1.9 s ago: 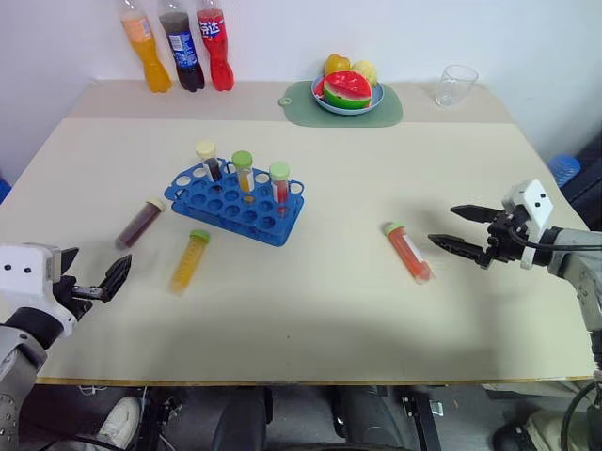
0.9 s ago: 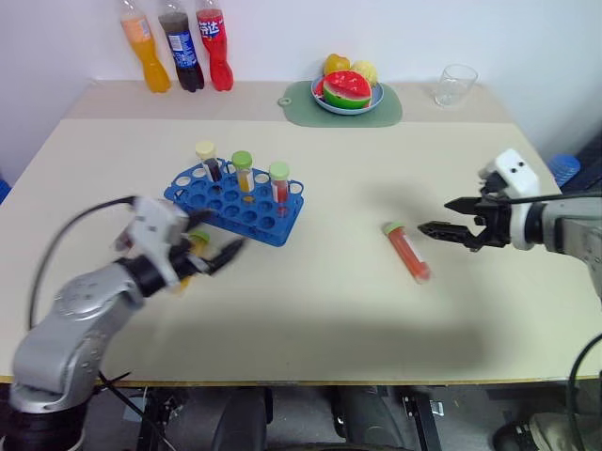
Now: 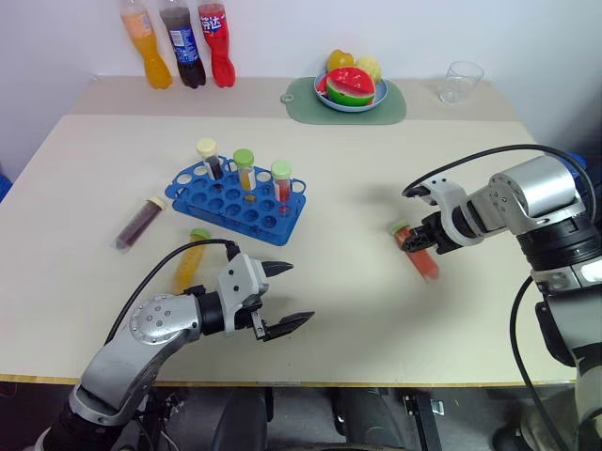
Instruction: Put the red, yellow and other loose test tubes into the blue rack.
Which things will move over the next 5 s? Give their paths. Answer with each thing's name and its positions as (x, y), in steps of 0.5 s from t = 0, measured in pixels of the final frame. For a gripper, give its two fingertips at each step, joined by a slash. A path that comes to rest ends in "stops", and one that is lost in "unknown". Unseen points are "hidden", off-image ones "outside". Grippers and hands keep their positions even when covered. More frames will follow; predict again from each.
red test tube with green cap: (415, 251) (343, 194) (257, 193) (246, 197) (245, 199) (244, 200) (244, 199) (246, 203) (249, 209) (251, 214) (257, 213)
yellow test tube with green cap: (190, 261) (190, 261) (183, 263) (182, 263) (182, 263) (182, 263) (182, 263) (181, 264) (178, 265) (176, 266) (186, 220)
left gripper: (293, 266)/(314, 312) (226, 231)/(260, 256) (173, 231)/(211, 249) (173, 234)/(213, 251) (175, 233)/(214, 250) (169, 230)/(210, 245) (167, 228)/(209, 244) (168, 232)/(203, 245) (169, 238)/(193, 246) (182, 244)/(199, 250) (184, 201)/(204, 204)
right gripper: (402, 248)/(411, 232) (331, 198)/(348, 183) (245, 195)/(263, 180) (234, 199)/(252, 186) (233, 202)/(254, 183) (233, 203)/(263, 170) (232, 207)/(262, 170) (249, 211)/(276, 171) (274, 219)/(296, 174) (293, 242)/(306, 191) (293, 251)/(306, 202)

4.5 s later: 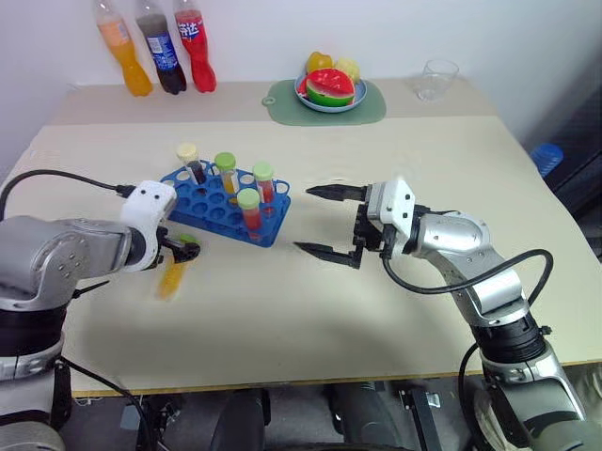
red test tube with green cap: (251, 214) (257, 213) (263, 212) stops
yellow test tube with green cap: (176, 266) (186, 220) (195, 175) (209, 162) (222, 177) (227, 186) (228, 196) stops
dark brown test tube with cream cap: hidden hidden hidden (139, 223) (139, 223) (139, 223) (139, 223) (139, 223) (134, 215) (127, 206) (104, 166)
left gripper: (182, 244)/(199, 250) (184, 201)/(204, 204) (186, 158)/(209, 157) (195, 147)/(219, 144) (209, 163)/(232, 160) (215, 174)/(236, 170) (189, 165)/(235, 167) (89, 169)/(147, 168) (81, 177)/(127, 177) (100, 184)/(130, 189) (100, 158)/(117, 163)
right gripper: (293, 242)/(306, 191) (293, 251)/(306, 202) (293, 260)/(307, 213) (293, 266)/(308, 220) (292, 278)/(305, 229) (292, 279)/(306, 231) (291, 280)/(305, 232) (291, 278)/(306, 231) (288, 275)/(305, 229) (284, 273)/(302, 228) (282, 273)/(301, 228)

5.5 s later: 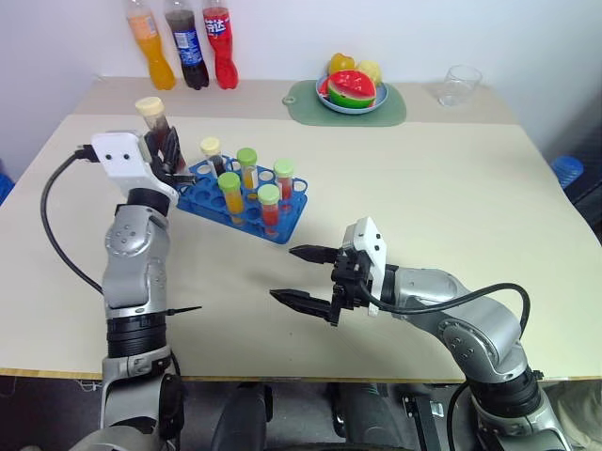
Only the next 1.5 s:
dark brown test tube with cream cap: (162, 133) (174, 152) (187, 171) (193, 185)
left gripper: (150, 131)/(173, 126) (157, 144)/(188, 139) (163, 157)/(203, 153) (145, 164)/(193, 162)
right gripper: (269, 291)/(289, 250) (271, 287)/(292, 247) (274, 283)/(295, 244) (282, 270)/(306, 233)

